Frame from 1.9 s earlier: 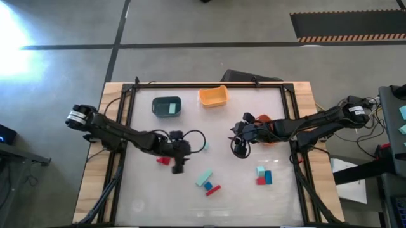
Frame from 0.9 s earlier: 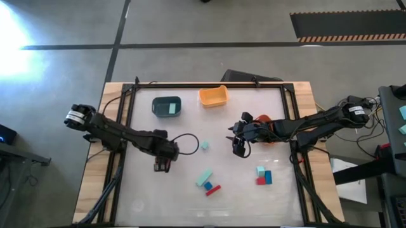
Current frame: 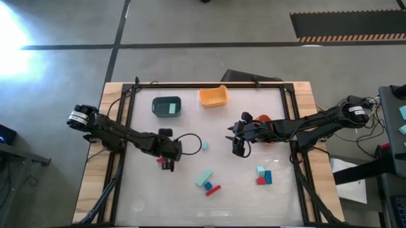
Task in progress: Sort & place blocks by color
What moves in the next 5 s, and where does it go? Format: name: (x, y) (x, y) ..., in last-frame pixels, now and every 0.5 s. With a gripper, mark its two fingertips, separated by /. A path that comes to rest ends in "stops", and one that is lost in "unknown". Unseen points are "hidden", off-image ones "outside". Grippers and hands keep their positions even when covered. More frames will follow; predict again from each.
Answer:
red rectangular block: hidden (166, 159) hidden hidden (197, 141) (208, 133) (208, 130) stops
robot's left gripper: (174, 150)/(174, 150) (174, 147)/(176, 150) (172, 144)/(178, 151) (175, 145)/(177, 149) (204, 141)/(205, 146) (210, 125)/(211, 131) stops
robot's right gripper: (226, 137)/(227, 130) (225, 136)/(227, 130) (225, 136)/(227, 130) (225, 136)/(227, 130) (222, 136)/(223, 130) (212, 133)/(214, 126) (209, 137)/(210, 129) (208, 134)/(208, 126) (209, 133)/(210, 126) (213, 131)/(214, 125) (209, 138)/(210, 124)

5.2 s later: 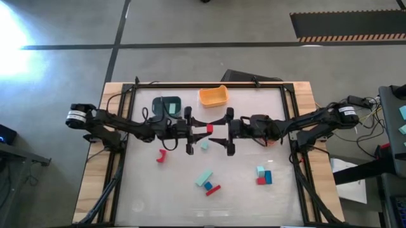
red rectangular block: (210, 128) (210, 127) (209, 127) (214, 110) (216, 99) hidden (212, 96) stops
robot's left gripper: (211, 125)/(212, 131) (211, 124)/(212, 130) (211, 124)/(212, 131) (197, 120)/(198, 132) (179, 108)/(183, 119) (177, 108)/(181, 119) (178, 108)/(182, 119) (182, 111)/(185, 122) (186, 115)/(190, 125) (192, 127)/(195, 136) (200, 139)/(201, 148)
robot's right gripper: (209, 138)/(209, 124) (208, 134)/(208, 125) (207, 132)/(208, 126) (212, 120)/(213, 115) (217, 97)/(218, 92) (215, 95)/(215, 91) (213, 98)/(215, 92) (219, 101)/(220, 95) (227, 124)/(228, 119) (235, 129)/(235, 126) (236, 131)/(236, 128)

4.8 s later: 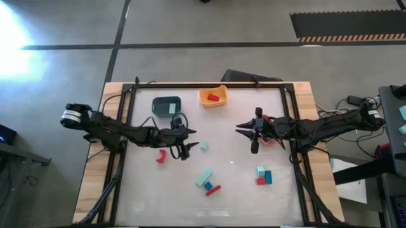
small teal block: (205, 146) (205, 146) (205, 146) (205, 146) (205, 146) (198, 140) hidden hidden hidden hidden (164, 106)
robot's left gripper: (196, 132)/(199, 142) (205, 145)/(205, 155) (205, 141)/(205, 150) (208, 139)/(207, 150) (208, 142)/(207, 152) (206, 140)/(206, 146) (172, 105)/(174, 111) (160, 101)/(164, 106) (160, 100)/(166, 107) (171, 112)/(176, 119) (185, 124)/(187, 133)
robot's right gripper: (236, 130)/(236, 127) (236, 131)/(236, 128) (236, 131)/(236, 129) (236, 131)/(236, 129) (236, 131)/(236, 129) (236, 131)/(236, 129) (236, 131)/(236, 129) (236, 131)/(236, 129) (236, 131)/(236, 129) (236, 131)/(236, 129) (238, 138)/(238, 136)

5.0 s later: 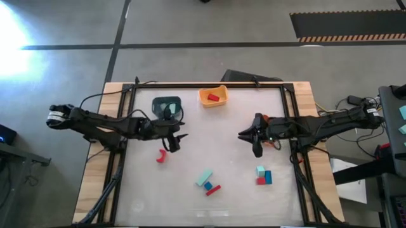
blue rectangular block: (268, 177) (268, 177) (268, 177) (268, 177) (270, 177) (271, 177) (279, 171) (274, 159) (270, 147) (265, 134) hidden
robot's left gripper: (185, 124)/(187, 133) (182, 114)/(185, 124) stops
robot's right gripper: (238, 138)/(238, 136) (251, 162)/(253, 161) (265, 178)/(267, 177) (267, 178)/(273, 175) (267, 178)/(274, 174) (268, 176)/(272, 174) (276, 170)/(280, 168) (257, 140)/(261, 138) (260, 122)/(264, 120) (261, 125)/(265, 122) (257, 125)/(263, 120)

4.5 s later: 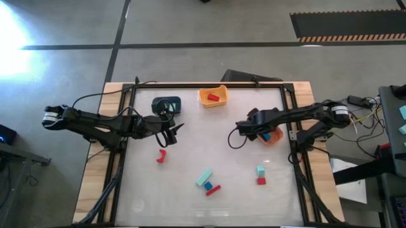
long teal block: (204, 177) (204, 177) (204, 177) (204, 177) (204, 177) (204, 177) (204, 177) (202, 174) (199, 160) (198, 149) (197, 145)
robot's left gripper: (180, 113)/(183, 123) (180, 113)/(183, 122) (182, 125)/(185, 135) (182, 130)/(185, 140) (182, 130)/(185, 140) (182, 130)/(185, 140) (182, 130)/(185, 139) (182, 129)/(185, 139) (184, 129)/(187, 139) (192, 130)/(194, 141) (199, 138)/(201, 149)
robot's right gripper: (261, 125)/(265, 122) (257, 125)/(263, 120) (239, 139)/(241, 133) (221, 156)/(220, 149) (218, 171)/(213, 161) (210, 178)/(203, 170) (208, 177)/(202, 170) (206, 173)/(204, 169) (205, 159)/(203, 154) (203, 150)/(201, 145) (202, 147)/(201, 142)

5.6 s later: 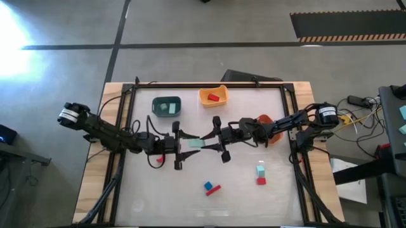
long teal block: (197, 143) (197, 141) hidden hidden (163, 109) stops
robot's left gripper: (200, 138)/(200, 149) (199, 135)/(200, 140) (172, 103)/(176, 106) (162, 98)/(166, 101) (162, 98)/(169, 102) (172, 107)/(178, 113) (174, 111)/(180, 118) (175, 110)/(181, 117) (178, 108)/(183, 115) stops
robot's right gripper: (201, 145)/(200, 140) (200, 144)/(199, 136) (206, 126)/(210, 118) (208, 128)/(211, 120) (209, 129)/(212, 121) (217, 149)/(220, 143) (246, 161)/(251, 155) (259, 173)/(266, 168) (257, 174)/(264, 170) (258, 174)/(262, 171) (247, 161)/(251, 158)

